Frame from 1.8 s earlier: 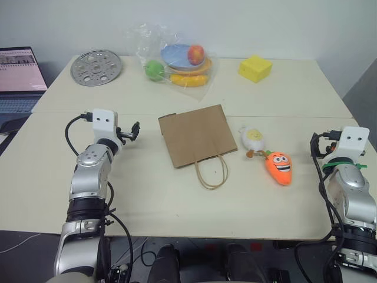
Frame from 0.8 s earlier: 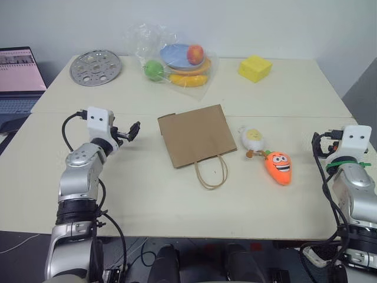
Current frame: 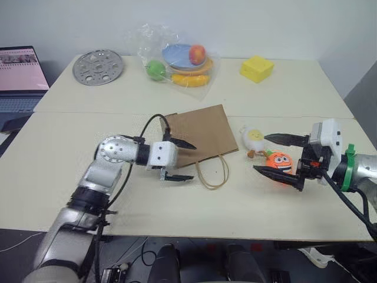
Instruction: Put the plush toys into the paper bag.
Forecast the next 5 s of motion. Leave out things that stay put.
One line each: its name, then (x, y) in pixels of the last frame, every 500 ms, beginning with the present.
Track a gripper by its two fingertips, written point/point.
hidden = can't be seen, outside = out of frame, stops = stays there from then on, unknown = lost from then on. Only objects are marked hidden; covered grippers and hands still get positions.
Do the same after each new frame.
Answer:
brown paper bag: (198, 137) (198, 137) (201, 135) (202, 131) (203, 127) (202, 126) (198, 127) (194, 124) (194, 116) (195, 119) (194, 116)
left gripper: (197, 149)/(194, 177) (209, 157)/(203, 185) (216, 158)/(214, 176) (215, 139)/(215, 146) (211, 121)/(213, 124) (209, 109)/(211, 112) (203, 87)/(205, 90) (192, 57)/(194, 60) (183, 41)/(185, 44) (184, 48)/(186, 51) (189, 60)/(191, 63)
right gripper: (253, 166)/(264, 137) (256, 161)/(271, 134) (256, 155)/(273, 130) (254, 155)/(270, 131) (231, 154)/(244, 138) (214, 148)/(220, 143) (208, 144)/(212, 140) (203, 140)/(206, 138) (203, 138)/(206, 135) (205, 137)/(209, 135) (212, 129)/(228, 119)

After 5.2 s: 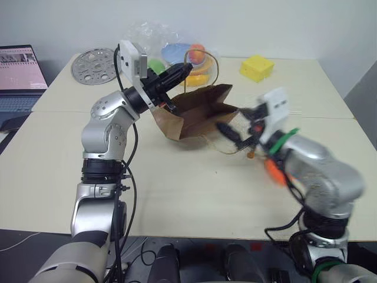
orange carrot plush toy: (279, 167) (279, 167) (279, 167) (279, 167) (252, 146) (217, 121) (193, 120) (189, 125) (185, 130) stops
white and yellow egg plush toy: (253, 141) (253, 141) (253, 141) (253, 141) (252, 141) (250, 141) (247, 141) (247, 141) (247, 141) (255, 137) (252, 130)
left gripper: (191, 64)/(193, 67) (192, 68)/(193, 71) (192, 72)/(194, 75) (193, 76)/(195, 79) (195, 77)/(197, 80) (198, 79)/(199, 82) (200, 80)/(202, 83) (197, 79)/(199, 82) (195, 79)/(197, 82) stops
right gripper: (216, 123)/(239, 109) (248, 130)/(269, 120) (264, 152)/(280, 144) (280, 173)/(290, 167) (256, 150)/(261, 145) (222, 124)/(227, 119) (209, 125)/(218, 119) (224, 134)/(240, 128) (240, 143)/(262, 136) (252, 143)/(264, 137) (253, 139)/(259, 134)

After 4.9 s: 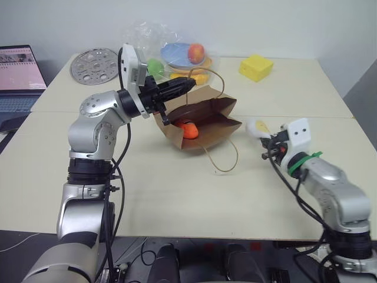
brown paper bag: (198, 118) (196, 119) (196, 120) (196, 120) (199, 120) (199, 120) (199, 120) (198, 117) (194, 136) (197, 145) (199, 151)
orange carrot plush toy: (184, 129) (184, 129) (185, 130) (188, 131) (189, 130) (189, 130) (189, 130) (188, 128) (187, 145) (189, 157) (191, 162)
white and yellow egg plush toy: (260, 130) (220, 129) (202, 119) (205, 121) (205, 123) (204, 123) (204, 123) (205, 120) (206, 138) (209, 149) (210, 153)
left gripper: (194, 80)/(196, 83) (196, 81)/(197, 84) (197, 82)/(199, 85) (198, 82)/(199, 85) (198, 82)/(199, 85) (198, 83)/(200, 85) (199, 83)/(200, 85) (196, 81)/(197, 84) (193, 79)/(194, 82) (191, 99)/(193, 102) (176, 101)/(184, 115)
right gripper: (260, 139)/(266, 134) (226, 138)/(230, 131) (204, 124)/(209, 119) (200, 124)/(216, 114) (228, 134)/(250, 123) (229, 162)/(251, 153) (227, 166)/(234, 163) (238, 142)/(240, 140) (222, 103)/(224, 100) (219, 103)/(222, 101) (222, 114)/(230, 107)

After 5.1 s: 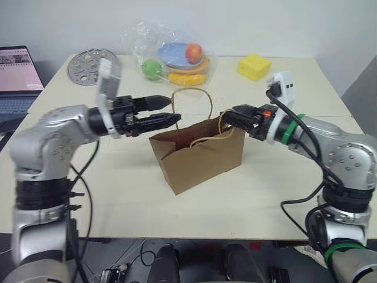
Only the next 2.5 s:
brown paper bag: (199, 153) (200, 152) (203, 151) (205, 152) (207, 149) (207, 138)
orange carrot plush toy: (191, 163) (192, 162) (192, 162) (194, 161) (195, 158) (194, 147)
white and yellow egg plush toy: (210, 154) (210, 154) (211, 153) (213, 153) (214, 151) (214, 143)
left gripper: (173, 100)/(181, 117) (160, 125)/(173, 146) (160, 143)/(178, 166) (175, 145)/(190, 162) (185, 147)/(187, 149) (182, 130)/(185, 133)
right gripper: (222, 116)/(232, 108) (238, 120)/(248, 103) (245, 122)/(255, 101) (240, 124)/(248, 96) (237, 141)/(236, 95) (254, 121)/(258, 79)

